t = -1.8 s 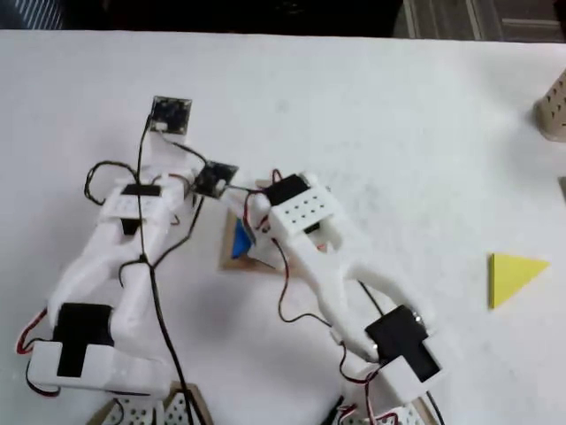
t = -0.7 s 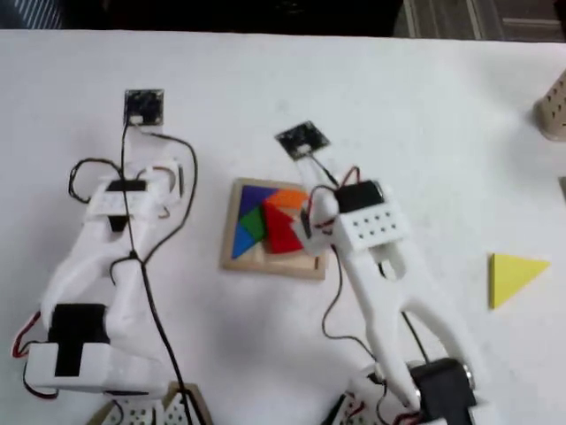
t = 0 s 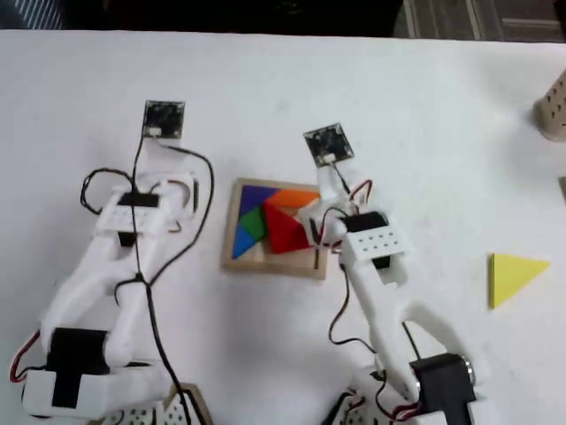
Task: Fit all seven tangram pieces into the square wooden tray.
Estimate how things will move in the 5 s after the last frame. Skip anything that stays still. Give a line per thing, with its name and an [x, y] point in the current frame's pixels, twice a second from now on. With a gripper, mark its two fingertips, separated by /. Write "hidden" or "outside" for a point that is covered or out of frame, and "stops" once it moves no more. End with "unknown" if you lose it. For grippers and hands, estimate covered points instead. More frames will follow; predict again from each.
large red triangle: [287, 232] [287, 232] [287, 232] [288, 233] [287, 234] [285, 238] [283, 241] hidden hidden hidden [306, 227]
right gripper: [308, 222]/[339, 223] [322, 252]/[338, 244] [315, 235]/[341, 231] [315, 229]/[337, 225] [312, 227]/[332, 223] [304, 231]/[328, 227] [278, 235]/[308, 230] [257, 233]/[286, 230] [275, 224]/[302, 223] [284, 236]/[309, 232] [290, 250]/[315, 243]

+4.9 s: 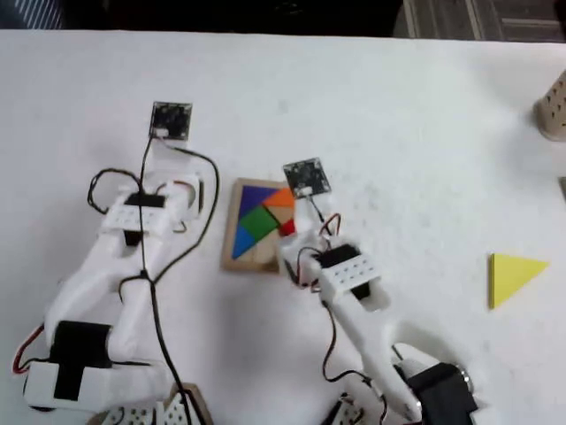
square wooden tray: [278, 228] [280, 228] [283, 227] [286, 226] [284, 223] [282, 219] [271, 206] stops
large red triangle: [306, 228] [308, 224] [310, 220] [312, 217] [309, 212] [307, 206] [293, 188] stops
green square: [259, 223] [261, 223] [263, 223] [264, 222] [264, 221] [264, 219] [256, 212] [254, 211] [254, 211] [254, 211] [259, 215]
orange parallelogram: [292, 198] [292, 197] [293, 195] [294, 194] [289, 191] [284, 187] [262, 177] stops
purple triangle: [253, 197] [254, 197] [255, 197] [256, 197] [253, 197] [249, 197] [235, 198] [232, 198] [232, 198] [232, 198] [236, 204]
small blue triangle: [242, 241] [246, 241] [249, 241] [252, 242] [253, 241] [254, 241] [257, 235] [257, 234] [257, 234] [257, 234] [264, 237]
left gripper: [170, 191]/[187, 193] [170, 191]/[187, 193] [170, 191]/[187, 193] [170, 191]/[187, 193] [170, 191]/[187, 193] [170, 191]/[187, 193] [170, 191]/[187, 193] [176, 180]/[192, 182] [190, 167]/[207, 170] [218, 164]/[234, 169] [221, 175]/[236, 184]
right gripper: [288, 250]/[312, 243] [298, 250]/[324, 245] [308, 250]/[336, 247] [318, 251]/[348, 250] [319, 243]/[342, 238] [320, 234]/[335, 226] [313, 214]/[325, 203] [314, 220]/[331, 212] [320, 228]/[340, 225] [326, 220]/[345, 220] [326, 217]/[345, 216]

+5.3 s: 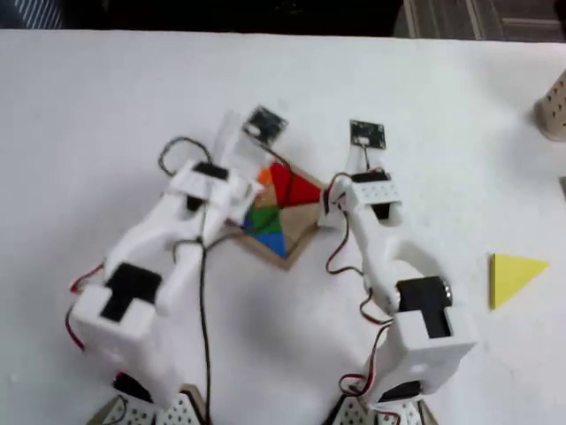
square wooden tray: [278, 208] [274, 204] [270, 200] [264, 197] [257, 197] [256, 198] [254, 198] [254, 198] [260, 204] [276, 219] [297, 238]
large red triangle: [292, 187] [286, 181] [280, 176] [271, 171] [264, 170] [262, 171] [261, 172] [261, 173] [267, 177] [282, 191] [301, 209]
green square: [266, 220] [266, 217] [265, 214] [262, 211] [257, 211] [254, 213] [251, 214] [251, 214] [256, 220] [273, 234] [296, 254]
orange parallelogram: [261, 183] [254, 182] [248, 181] [239, 181] [232, 181] [231, 181] [231, 182] [231, 182] [236, 186] [250, 200] [269, 221]
purple triangle: [241, 212] [240, 214] [239, 216] [234, 217] [227, 216] [225, 216] [223, 216] [222, 216] [227, 220] [243, 236] [266, 258]
small blue triangle: [273, 242] [275, 238] [278, 233] [277, 229] [273, 228] [271, 229] [269, 230] [268, 230] [273, 236] [291, 251] [315, 270]
left gripper: [223, 191]/[236, 201] [215, 193]/[230, 199] [208, 194]/[224, 198] [195, 193]/[212, 193] [172, 185]/[189, 182] [164, 182]/[181, 179] stops
right gripper: [326, 214]/[345, 212] [324, 202]/[342, 200] [322, 190]/[339, 187] [316, 181]/[333, 176] [290, 188]/[314, 183] [268, 201]/[290, 195] [269, 202]/[287, 196] [281, 195]/[298, 191] [292, 195]/[309, 192] [313, 203]/[329, 200] [340, 214]/[357, 212]

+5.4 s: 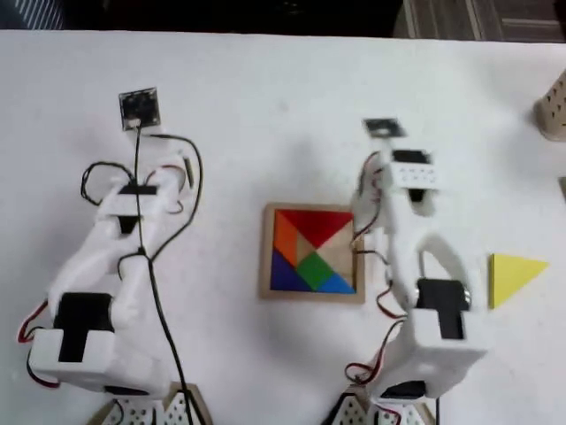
large yellow triangle: [513, 275] [513, 275] [513, 275] hidden [513, 260] [513, 252] [522, 248] [518, 248] [515, 248] [517, 250] [523, 254]
left gripper: [163, 182]/[180, 179] [175, 188]/[212, 185] [180, 190]/[226, 189] [177, 189]/[223, 189] [173, 189]/[219, 188] [172, 189]/[218, 187] [173, 189]/[219, 189] stops
right gripper: [362, 222]/[378, 221] [448, 239]/[469, 247] [491, 249]/[514, 264] [494, 250]/[519, 266] [497, 237]/[527, 262] [497, 223]/[532, 257] [514, 220]/[542, 258] [504, 220]/[535, 257] [493, 213]/[527, 251] [500, 220]/[532, 256] [514, 235]/[542, 268]

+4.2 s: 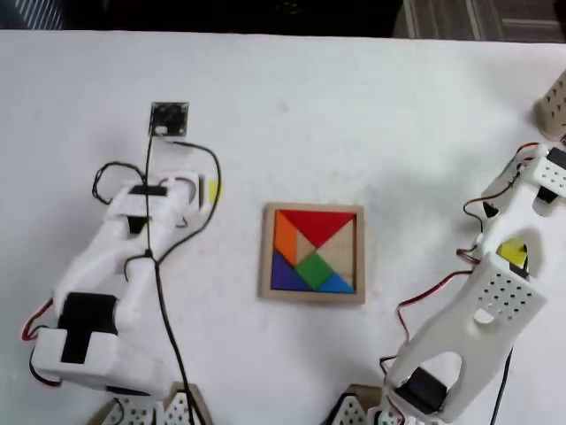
large yellow triangle: [514, 248] [519, 252] [525, 256] [526, 258] [526, 259] [527, 260] [528, 261] [530, 262] [532, 263] stops
right gripper: [491, 212]/[525, 250] [505, 226]/[536, 261] [520, 241]/[546, 272] [521, 238]/[547, 274] [519, 232]/[544, 274] [519, 231]/[544, 274] [518, 233]/[543, 273] [520, 234]/[545, 274] [525, 234]/[551, 276] [530, 234]/[556, 278] [529, 230]/[557, 276]

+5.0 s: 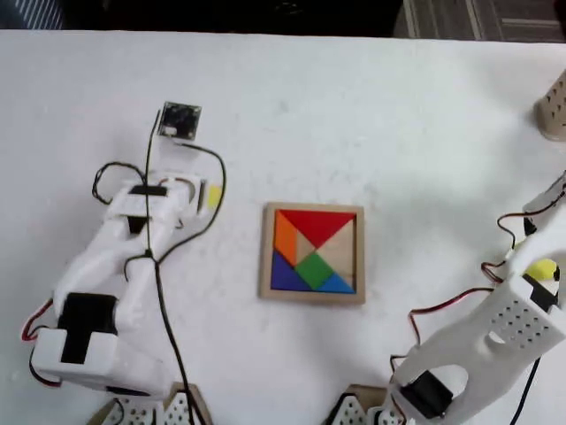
large yellow triangle: [535, 264] [527, 259] [509, 248] [459, 219] [443, 210] [443, 206] hidden hidden hidden [443, 204] [443, 204]
right gripper: [529, 230]/[557, 276] [517, 232]/[546, 271] [495, 227]/[526, 258] [440, 201]/[478, 220] [421, 186]/[463, 202] [427, 181]/[471, 195] [424, 197]/[469, 208] [426, 201]/[470, 212] [437, 189]/[476, 203] [446, 182]/[482, 199] [454, 182]/[488, 200]

